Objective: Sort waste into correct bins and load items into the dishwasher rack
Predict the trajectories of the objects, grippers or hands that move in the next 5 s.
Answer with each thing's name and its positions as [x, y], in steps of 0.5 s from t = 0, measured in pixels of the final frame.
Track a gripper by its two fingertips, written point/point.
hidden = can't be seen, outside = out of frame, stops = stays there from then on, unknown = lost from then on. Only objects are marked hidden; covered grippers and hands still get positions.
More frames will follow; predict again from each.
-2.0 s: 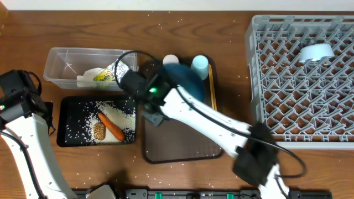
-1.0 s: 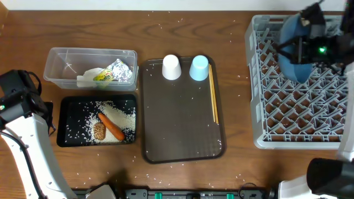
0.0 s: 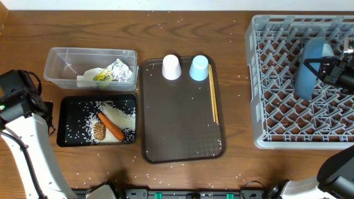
large dark blue bowl: [309, 69] [307, 69] [306, 68] [308, 70] [314, 84] [320, 98] stops
light blue cup: [199, 68] [199, 68] [199, 68] [199, 68] [199, 68] [199, 68] [199, 68] [199, 68] [199, 68] [199, 68] [231, 59]
robot's right gripper: [306, 62]/[306, 62] [306, 57]/[306, 57] [306, 60]/[306, 60] [310, 63]/[314, 69] [323, 68]/[339, 88] [331, 68]/[350, 91] [288, 62]/[305, 74] [215, 48]/[241, 44] [187, 64]/[210, 58] [192, 65]/[214, 59] [191, 66]/[206, 62]

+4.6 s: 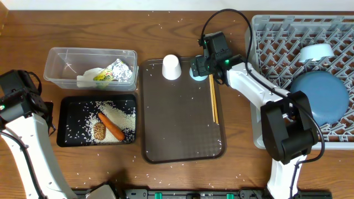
light blue cup: [199, 68] [239, 57] [278, 46] [318, 34] [331, 55] [345, 75] [347, 79] stops
robot's right gripper: [193, 65]/[213, 60] [191, 66]/[206, 62] [218, 40]/[232, 38] [328, 28]/[347, 34] outside outside [308, 33]/[323, 39] [183, 44]/[207, 35] [168, 59]/[190, 49] [158, 72]/[178, 61] [163, 65]/[175, 60]

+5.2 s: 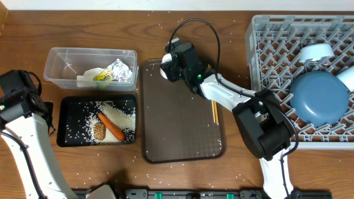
pale pink cup: [170, 66] hidden hidden hidden [342, 49] hidden hidden [342, 49] stops
robot's right gripper: [163, 65]/[175, 60] [210, 25]/[224, 23] [339, 21]/outside outside [335, 36]/outside [351, 13]/outside [246, 37]/[268, 44] [196, 79]/[222, 78] [186, 90]/[210, 88] [187, 94]/[211, 93] [188, 95]/[211, 94]

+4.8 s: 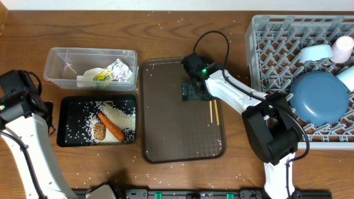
wooden chopstick: [210, 93] [204, 94] [201, 92] [206, 87] [241, 62] [264, 51] [260, 65] stops
robot's right gripper: [187, 95]/[211, 94] [195, 94]/[204, 94] [200, 94]/[200, 94] [204, 91]/[204, 91] [256, 48]/[256, 48] [263, 50]/[263, 50] [259, 52]/[265, 52] [229, 58]/[244, 57] [191, 85]/[207, 82] [196, 92]/[214, 91] [197, 98]/[215, 97]

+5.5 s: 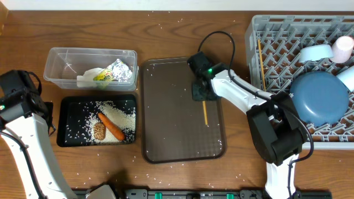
wooden chopstick: [203, 95] [205, 93] [245, 51] [258, 47] [261, 56] [261, 66] stops
robot's right gripper: [202, 95]/[204, 95] [206, 93]/[206, 93] [247, 43]/[247, 43] [269, 42]/[269, 42] [261, 47]/[271, 47] [253, 54]/[270, 56] [261, 81]/[275, 84] [255, 117]/[272, 120] [245, 121]/[272, 127] [245, 124]/[272, 131] [248, 128]/[275, 136]

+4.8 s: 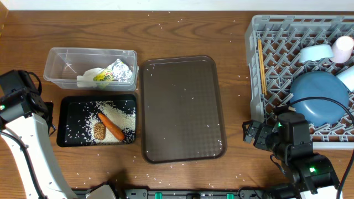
robot's left gripper: [34, 148]/[39, 117] [34, 148]/[39, 117] [34, 148]/[39, 117] [34, 148]/[39, 117] [34, 148]/[39, 117] [34, 148]/[39, 117] [34, 148]/[39, 117] [34, 148]/[39, 117] [34, 148]/[39, 117] [34, 148]/[39, 117] [29, 150]/[32, 115]
robot's right gripper: [245, 124]/[272, 131] [249, 119]/[275, 126] [233, 122]/[256, 115] [233, 124]/[260, 112] [249, 117]/[279, 109] [262, 113]/[293, 112] stops

